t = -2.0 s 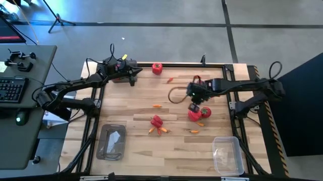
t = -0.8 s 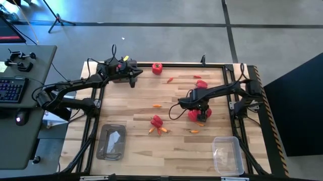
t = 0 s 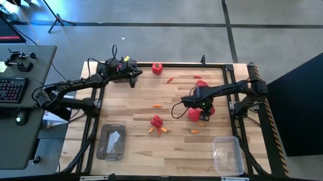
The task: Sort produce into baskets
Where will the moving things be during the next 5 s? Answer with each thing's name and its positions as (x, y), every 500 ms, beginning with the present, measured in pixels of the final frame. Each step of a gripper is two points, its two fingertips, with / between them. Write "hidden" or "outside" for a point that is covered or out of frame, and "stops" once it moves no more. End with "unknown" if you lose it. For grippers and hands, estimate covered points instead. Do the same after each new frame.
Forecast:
red strawberry: (209, 110) (187, 95) (155, 81) (140, 74) (131, 70) (131, 72) (131, 74) (132, 75) stops
robot's left gripper: (143, 72)/(143, 72) (142, 71)/(142, 71) (138, 64)/(138, 64) (129, 53)/(129, 53) (128, 52)/(128, 52) (128, 52)/(128, 52) (129, 52)/(129, 52) (129, 54)/(129, 54) (132, 56)/(132, 56) (133, 57)/(133, 57) (142, 71)/(142, 71)
robot's right gripper: (208, 113)/(209, 106) (184, 98)/(187, 91) (154, 84)/(157, 78) (137, 74)/(140, 69) (129, 72)/(133, 66) (130, 72)/(134, 66) (130, 73)/(135, 66) (131, 73)/(134, 68) (135, 74)/(135, 74) (142, 73)/(142, 73) (151, 75)/(151, 75)

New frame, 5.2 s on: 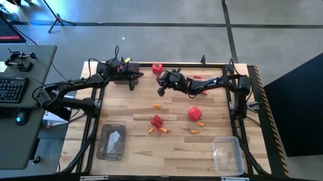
red bell pepper: (194, 114) (194, 114) (194, 114) (194, 114) (194, 114) (195, 114) (200, 118) (216, 137) (231, 142) (230, 145) (225, 147)
robot's left gripper: (144, 74)/(144, 74) (149, 87)/(149, 87) (151, 98)/(151, 98) (151, 104)/(151, 104) (151, 106)/(151, 106) (151, 106)/(151, 106) (152, 101)/(152, 101) (151, 96)/(151, 96) stops
robot's right gripper: (156, 79)/(156, 79) (166, 90)/(166, 90) (168, 105)/(168, 104) (189, 112)/(196, 106) (190, 115)/(200, 108) (190, 117)/(198, 110) (194, 116)/(200, 110) (211, 140)/(219, 134) (228, 145)/(235, 139) (223, 148)/(231, 142) (220, 149)/(228, 144)

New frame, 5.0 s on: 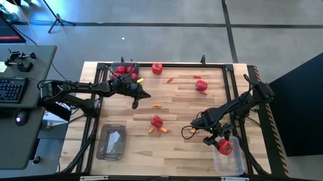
red bell pepper: (225, 147) (225, 147) (222, 144) (221, 143) (220, 142) (219, 141) hidden hidden hidden (218, 143) (220, 140)
clear plastic container: (228, 155) (228, 155) (229, 150) (227, 149) (225, 148) (224, 147) stops
robot's right gripper: (220, 149)/(228, 144) (219, 149)/(227, 143) (217, 147)/(224, 139) (217, 145)/(225, 138) (215, 144)/(222, 136) (214, 144)/(222, 135) (215, 145)/(222, 135) (223, 153)/(227, 145) (226, 149)/(229, 143) (225, 146)/(226, 145) (221, 152)/(221, 152)

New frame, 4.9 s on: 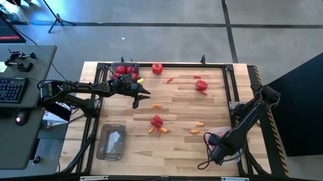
robot's right gripper: (223, 151)/(223, 151) (219, 146)/(219, 146) (218, 145)/(222, 142) (213, 145)/(219, 143) (218, 151)/(218, 151) (223, 145)/(223, 145) (210, 137)/(210, 137) (191, 110)/(191, 110) (196, 86)/(198, 81) (200, 87)/(200, 78) (202, 87)/(202, 80)

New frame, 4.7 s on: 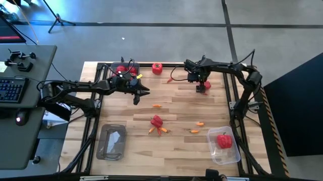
red bell pepper: (204, 85) (205, 84) (205, 83) (205, 84) (203, 85) (201, 86) (201, 102) (208, 127) (214, 138) stops
robot's left gripper: (150, 91)/(150, 93) (149, 90)/(150, 92) (149, 91)/(149, 93) (148, 91)/(149, 93) (148, 90)/(149, 93) (148, 90)/(149, 93) (148, 90)/(148, 92) (149, 92)/(149, 92) (149, 93)/(149, 93) (149, 94)/(149, 94) (146, 97)/(146, 97)
robot's right gripper: (200, 88)/(201, 79) (201, 86)/(201, 81) (199, 83)/(200, 80) (201, 88)/(199, 80) (201, 89)/(200, 86) (197, 86)/(197, 86) (192, 97)/(192, 97) (206, 124)/(206, 124) (214, 129)/(214, 129) (210, 131)/(214, 130) (192, 116)/(195, 113)

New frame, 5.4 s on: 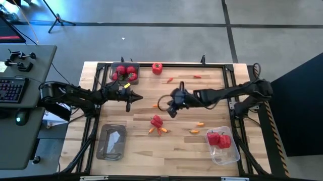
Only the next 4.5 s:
red bell pepper: (156, 121) hidden hidden hidden (168, 125) (177, 129) hidden hidden (220, 154) (220, 154)
robot's right gripper: (168, 104)/(168, 103) (159, 115)/(163, 109) (153, 122)/(159, 113) (154, 123)/(159, 114) (156, 121)/(160, 114) (182, 143)/(190, 137) (213, 150)/(222, 146) (214, 150)/(223, 145) (209, 149)/(220, 142) (180, 121)/(181, 120)

